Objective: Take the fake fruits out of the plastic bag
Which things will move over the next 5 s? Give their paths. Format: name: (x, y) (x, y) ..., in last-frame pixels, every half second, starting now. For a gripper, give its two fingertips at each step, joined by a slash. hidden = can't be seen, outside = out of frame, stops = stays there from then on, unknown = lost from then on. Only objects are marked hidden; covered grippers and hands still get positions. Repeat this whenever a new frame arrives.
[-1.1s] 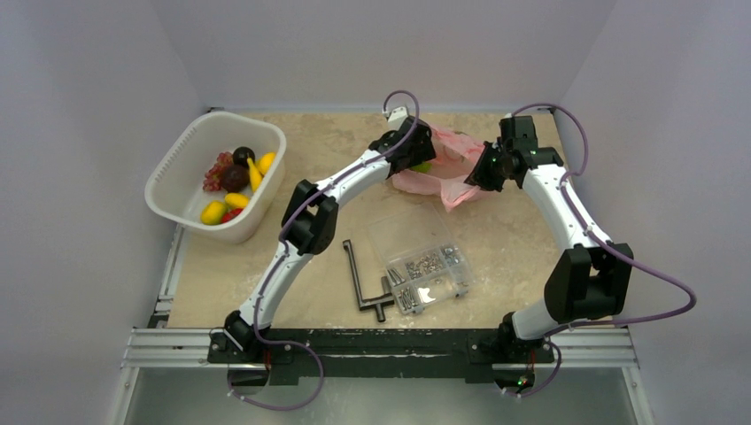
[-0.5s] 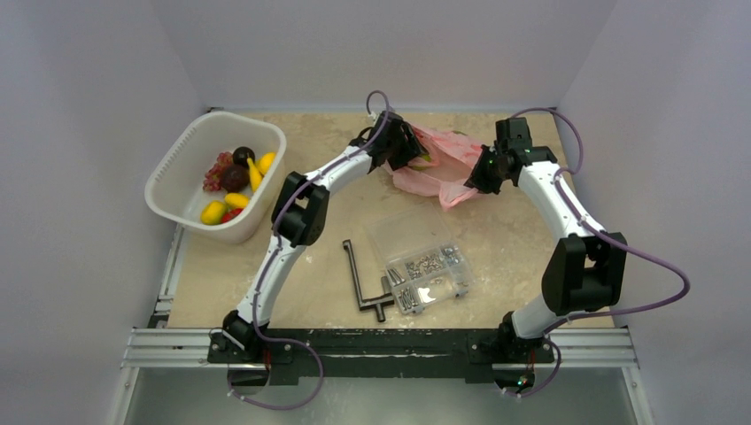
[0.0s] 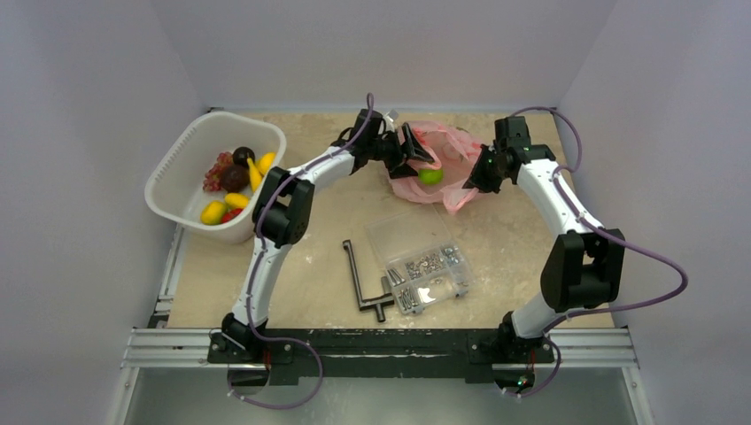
green fake fruit: (431, 175) (455, 174) (448, 176) (447, 175) (447, 175) (448, 176) (449, 175) (430, 166) (392, 153) (285, 147) (239, 148)
pink plastic bag: (439, 164) (439, 165) (440, 172) (444, 172) (444, 169) (443, 166) (440, 164) (467, 158) (510, 149) (527, 143) (527, 143)
robot's left gripper: (419, 173)/(432, 160) (404, 171)/(423, 166) (458, 166)/(464, 167) (446, 174)/(452, 173) (427, 183)/(450, 172) (433, 178)/(455, 166) (441, 175)/(458, 167) (419, 146)/(436, 140) (369, 154)/(385, 145) (269, 149)/(286, 137) (226, 153)/(244, 139)
robot's right gripper: (465, 187)/(465, 187) (466, 187)/(466, 187) (467, 197)/(467, 197) (466, 195)/(466, 195) (466, 193)/(466, 193) (462, 192)/(462, 192) (462, 190)/(462, 190) (486, 172)/(486, 172) (533, 171)/(535, 173) (523, 160)/(541, 176) (513, 152)/(544, 171)

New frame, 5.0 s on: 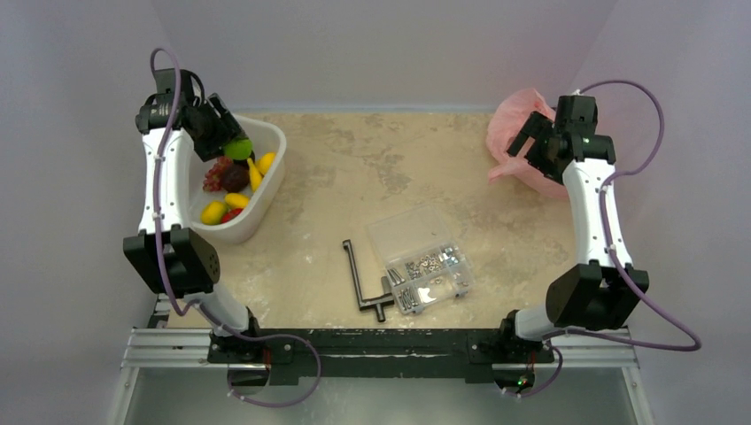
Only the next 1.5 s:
green fake fruit: (238, 148) (244, 175) (245, 183) (245, 184)
robot's left gripper: (226, 152)/(244, 138) (234, 180)/(252, 169) (233, 195)/(258, 180) (216, 172)/(247, 153)
robot's right gripper: (513, 153)/(544, 172) (523, 135)/(558, 154) (520, 139)/(554, 157) (515, 141)/(550, 158)

